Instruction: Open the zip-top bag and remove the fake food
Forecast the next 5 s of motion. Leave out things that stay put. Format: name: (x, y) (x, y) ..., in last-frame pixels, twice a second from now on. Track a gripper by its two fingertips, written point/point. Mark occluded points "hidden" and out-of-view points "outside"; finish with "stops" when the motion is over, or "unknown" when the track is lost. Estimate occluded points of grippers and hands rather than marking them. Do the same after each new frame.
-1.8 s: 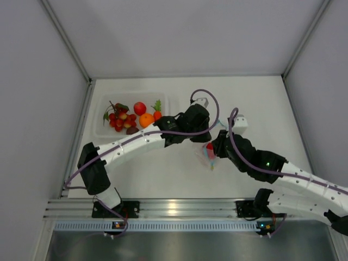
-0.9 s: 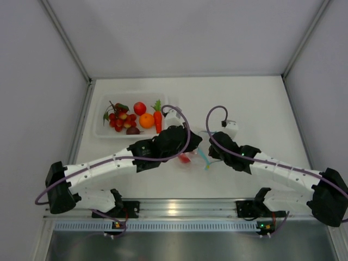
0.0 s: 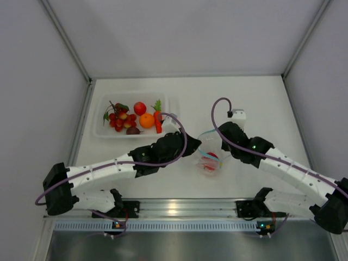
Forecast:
clear zip-top bag with blue seal: (211, 153) (211, 153) (212, 153) (214, 154) (212, 158) (206, 162) (198, 164) (190, 167) (190, 166) (214, 160) (225, 161)
red fake tomato: (210, 162) (210, 160) (210, 161) (209, 163) (203, 165) (195, 167) (186, 169) (177, 170) (176, 169) (200, 163) (219, 164)
robot's left gripper: (200, 142)/(200, 142) (201, 142)/(201, 142) (201, 144)/(201, 144) (198, 146)/(198, 146) (204, 138)/(204, 138) (210, 144)/(210, 144) (207, 145)/(207, 145) (200, 148)/(200, 148) (200, 148)/(200, 148) (216, 145)/(216, 145) (215, 153)/(215, 153)
robot's right gripper: (225, 140)/(227, 140) (212, 140)/(215, 140) (204, 146)/(208, 147) (209, 153)/(214, 153) (206, 161)/(213, 160) (202, 162)/(210, 161) (191, 166)/(198, 164) (183, 171)/(191, 169) (182, 167)/(187, 167) (205, 159)/(210, 159) (224, 158)/(231, 159)

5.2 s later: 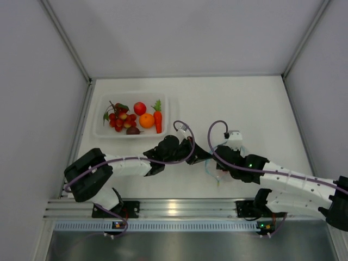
clear zip-top bag with blue seal: (226, 163) (227, 161) (228, 162) (227, 160) (226, 158) (224, 156) (217, 156) (217, 151) (216, 151) (217, 155) (218, 161)
red fake tomato: (225, 165) (226, 165) (227, 164) hidden hidden hidden (209, 153) (210, 146) (207, 148) (202, 151) (199, 147)
robot's left gripper: (212, 156)/(212, 156) (211, 155)/(211, 155) (211, 159)/(211, 159) (208, 158)/(208, 158) (207, 158)/(207, 158) (202, 157)/(202, 157) (201, 150)/(201, 150) (198, 151)/(198, 151) (191, 150)/(191, 150) (192, 149)/(192, 149) (192, 154)/(192, 154)
robot's right gripper: (219, 160)/(227, 160) (224, 159)/(235, 160) (223, 160)/(237, 163) (221, 157)/(234, 161) (219, 153)/(233, 156) (216, 153)/(230, 153) (204, 156)/(217, 152) (205, 148)/(219, 145) (203, 154)/(215, 150) (201, 157)/(211, 151) (197, 148)/(206, 147)

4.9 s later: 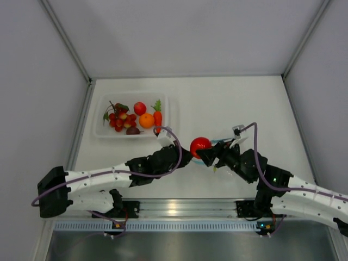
clear zip-top bag with blue seal: (219, 160) (212, 165) (206, 164) (195, 159) (193, 161) (190, 162) (193, 156) (194, 131) (213, 123) stops
red fake tomato: (201, 148) (188, 140) (173, 132) (165, 111) (147, 107) (137, 109) (136, 116) (140, 119) (140, 119) (140, 119) hidden
fake orange: (146, 120) (146, 120) (146, 120) (146, 120) (146, 120) (146, 121) (149, 125) (150, 129) stops
robot's left gripper: (193, 154)/(193, 154) (185, 153)/(185, 153) (184, 155)/(184, 155) (170, 158)/(170, 158) (168, 162)/(168, 162) (163, 164)/(163, 164) (166, 151)/(166, 151) (199, 122)/(199, 122) (229, 115)/(231, 115) (202, 108)/(222, 110) (126, 115)/(147, 111)
robot's right gripper: (198, 150)/(207, 147) (186, 141)/(193, 142) (171, 133)/(177, 134) (162, 112)/(172, 114) (140, 106)/(152, 103) (134, 110)/(150, 103) (172, 105)/(192, 99) (253, 124)/(275, 126) (267, 138)/(290, 141) (259, 143)/(282, 144) (244, 139)/(267, 139)

